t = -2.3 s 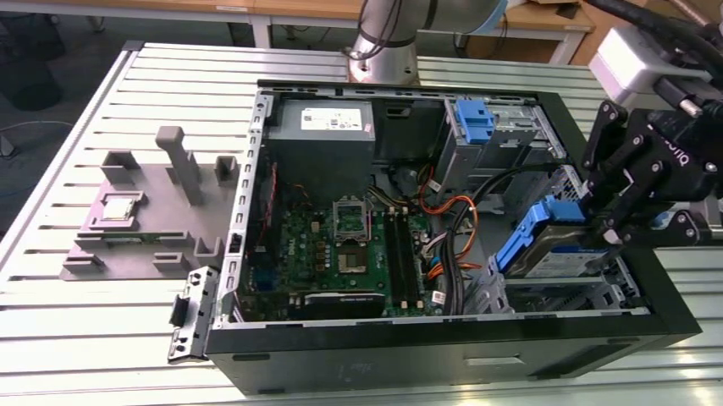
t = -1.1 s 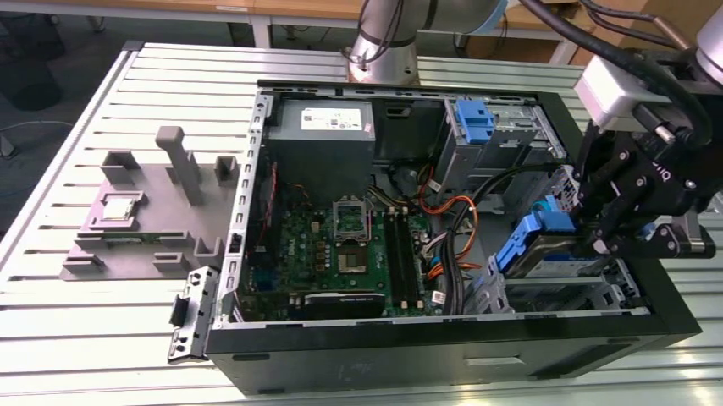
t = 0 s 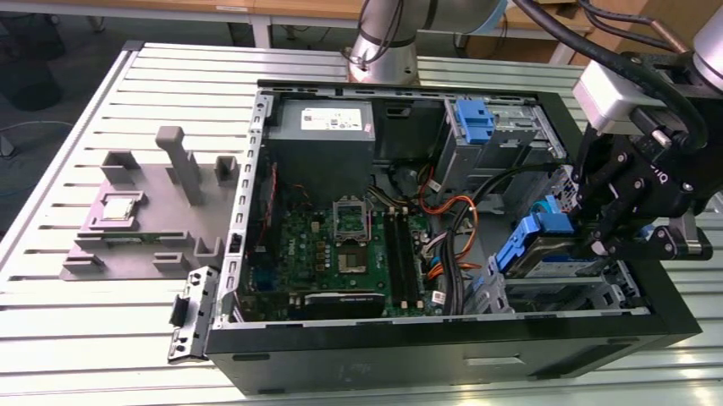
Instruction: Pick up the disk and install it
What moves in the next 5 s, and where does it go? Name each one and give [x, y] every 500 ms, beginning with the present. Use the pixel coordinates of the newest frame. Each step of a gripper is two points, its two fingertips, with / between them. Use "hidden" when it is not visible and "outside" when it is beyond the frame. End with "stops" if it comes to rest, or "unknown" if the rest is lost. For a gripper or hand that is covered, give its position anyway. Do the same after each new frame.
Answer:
hard drive in blue caddy: [565, 246] [565, 246] [565, 246] [564, 247] [548, 265] [537, 279] stops
black robot gripper: [567, 226]/[575, 251] [567, 226]/[575, 251] [567, 226]/[575, 251] [565, 226]/[575, 253] [560, 225]/[574, 257] [556, 225]/[573, 260] [556, 225]/[573, 261] [555, 227]/[571, 263] [553, 229]/[569, 264] stops

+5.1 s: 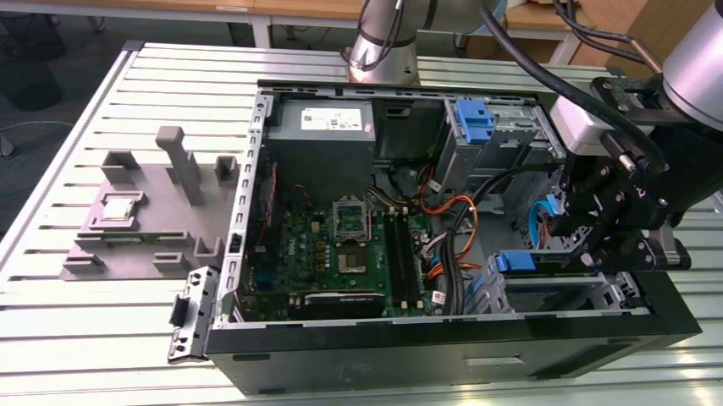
black robot gripper: [550, 232]/[564, 267] [551, 230]/[565, 266] [553, 228]/[567, 264] [554, 226]/[568, 262] [553, 225]/[567, 260] [552, 224]/[564, 255] [550, 222]/[563, 251] [549, 221]/[562, 248] [550, 218]/[563, 246] stops

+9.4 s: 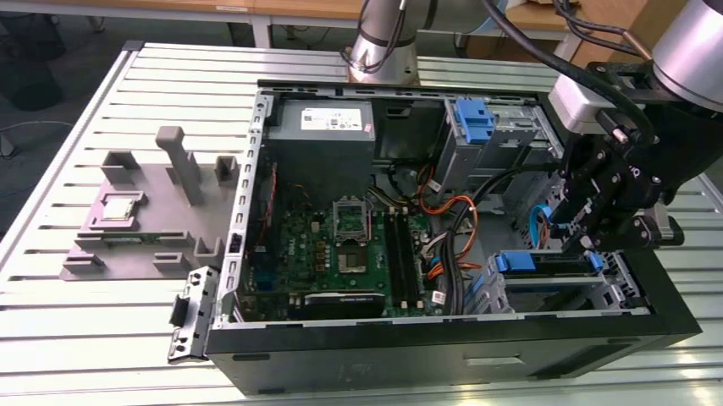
black robot gripper: [550, 220]/[563, 249] [550, 220]/[563, 249] [551, 222]/[562, 248] [552, 226]/[560, 246] [553, 230]/[558, 244] [554, 234]/[557, 243] [554, 239]/[557, 248] stops

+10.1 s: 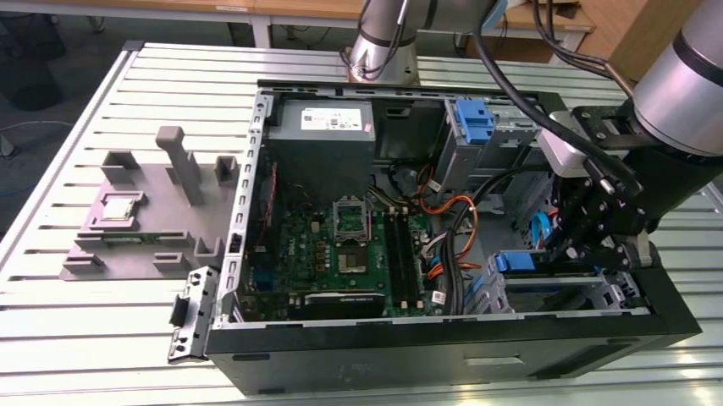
black robot gripper: [543, 250]/[547, 261] [548, 242]/[554, 257] [552, 237]/[559, 254] [556, 233]/[564, 250] [556, 233]/[564, 250] [556, 233]/[564, 250] [556, 233]/[564, 250] [558, 231]/[566, 248] [561, 229]/[568, 246] stops

